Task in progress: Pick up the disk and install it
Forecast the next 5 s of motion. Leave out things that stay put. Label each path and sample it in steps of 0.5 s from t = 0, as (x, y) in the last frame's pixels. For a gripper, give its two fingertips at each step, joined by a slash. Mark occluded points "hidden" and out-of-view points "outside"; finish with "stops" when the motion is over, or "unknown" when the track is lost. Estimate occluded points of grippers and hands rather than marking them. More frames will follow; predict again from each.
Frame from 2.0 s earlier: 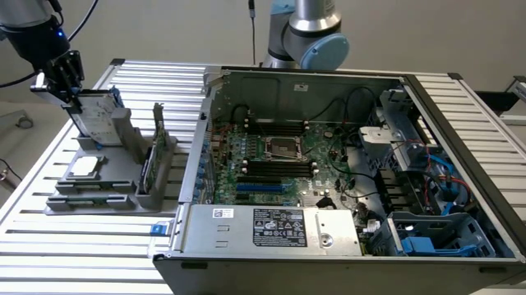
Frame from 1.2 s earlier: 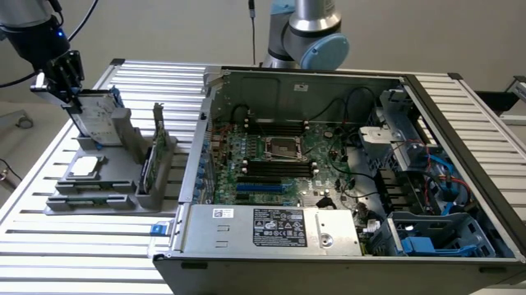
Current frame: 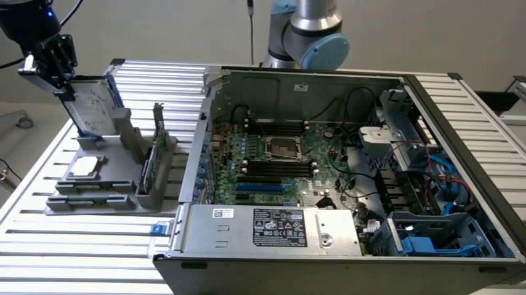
hard disk in blue caddy: (95, 107) (91, 98) (88, 89) (89, 78) (93, 68) (101, 59) (109, 50) (117, 45) (127, 45) (136, 45) (146, 44)
black two-finger gripper: (67, 100)/(70, 95) (61, 90)/(63, 85) (57, 80)/(59, 75) (56, 69)/(59, 64) (61, 58)/(63, 54) (69, 48)/(72, 43) (78, 37)/(80, 33) (87, 31)/(89, 27) (96, 29)/(99, 25) (106, 28)/(108, 24) (115, 27)/(118, 23)

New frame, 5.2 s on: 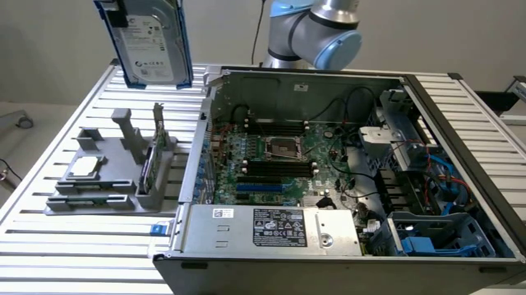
hard disk in blue caddy: (150, 44) (158, 47) (167, 50) (180, 53) (194, 55) (207, 57) (223, 60) (239, 64) (256, 67) (273, 70) (290, 73)
black two-finger gripper: (119, 26)/(122, 22) (128, 31)/(131, 26) (137, 35)/(139, 30) (150, 39)/(152, 34) (166, 41)/(168, 36) (181, 43)/(182, 39) (197, 47)/(199, 42) (215, 51)/(216, 46) (232, 54)/(233, 49) (251, 57)/(251, 52) (269, 61)/(269, 55)

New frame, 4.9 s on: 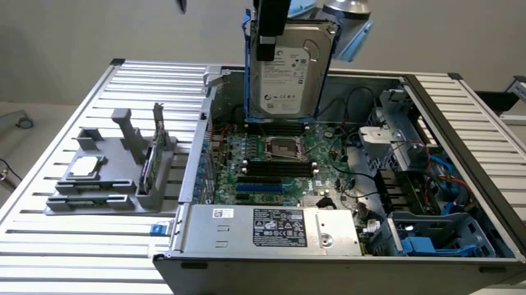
hard disk in blue caddy: (287, 72) (304, 77) (319, 82) (328, 89) (337, 98) (351, 107) (366, 116) (382, 124) (398, 133) (413, 142) (422, 151)
black two-finger gripper: (265, 60)/(265, 54) (283, 65)/(282, 59) (298, 70)/(297, 65) (305, 79)/(305, 72) (314, 87)/(314, 81) (329, 97)/(327, 90) (344, 107)/(342, 99) (362, 116)/(359, 108) (379, 124)/(376, 116) (395, 134)/(391, 125) (407, 145)/(402, 136)

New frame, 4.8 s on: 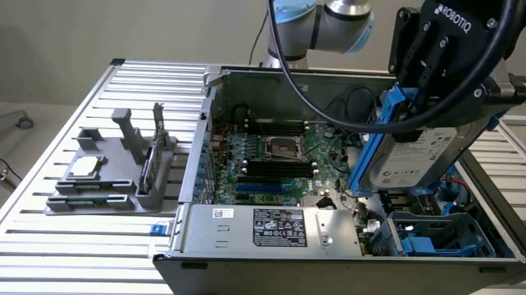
hard disk in blue caddy: (420, 147) (426, 157) (433, 170) (448, 180) (464, 186) (471, 190) (473, 193) (472, 194) stops
black two-finger gripper: (404, 141)/(399, 132) (411, 151)/(406, 141) (420, 163)/(414, 153) (439, 175)/(433, 164) (460, 181)/(454, 170) (468, 185)/(461, 175) (472, 188)/(464, 177) (471, 189)/(464, 179) stops

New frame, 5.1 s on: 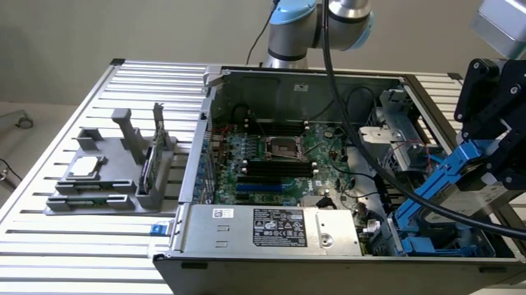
hard disk in blue caddy: (469, 195) (469, 195) (469, 195) (468, 196) (467, 197) (465, 199) (464, 200) (463, 202) (462, 203) (461, 204) (458, 208)
black two-finger gripper: (468, 190)/(461, 179) (468, 190)/(461, 179) (468, 190)/(461, 179) (466, 192)/(460, 181) (465, 193)/(458, 183) (463, 195)/(456, 184) (461, 196)/(455, 186) (460, 198)/(454, 187) (459, 199)/(453, 189) (458, 201)/(452, 190) (456, 203)/(448, 188)

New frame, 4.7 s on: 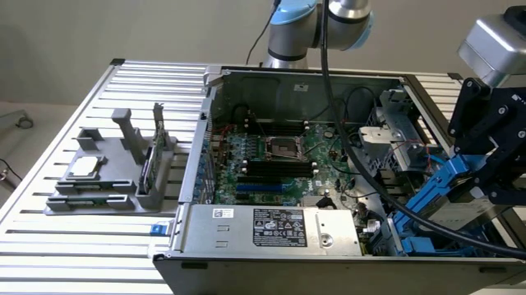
hard disk in blue caddy: (460, 205) (456, 210) (452, 214) (443, 224) (425, 242) stops
black two-finger gripper: (458, 202)/(451, 191) (455, 204)/(446, 186) (452, 206)/(441, 181) (450, 209)/(435, 177) (447, 214)/(428, 176) (445, 215)/(427, 178) (442, 217)/(423, 180) (438, 219)/(421, 182) (431, 218)/(420, 191) (425, 217)/(419, 202) (420, 217)/(416, 208)

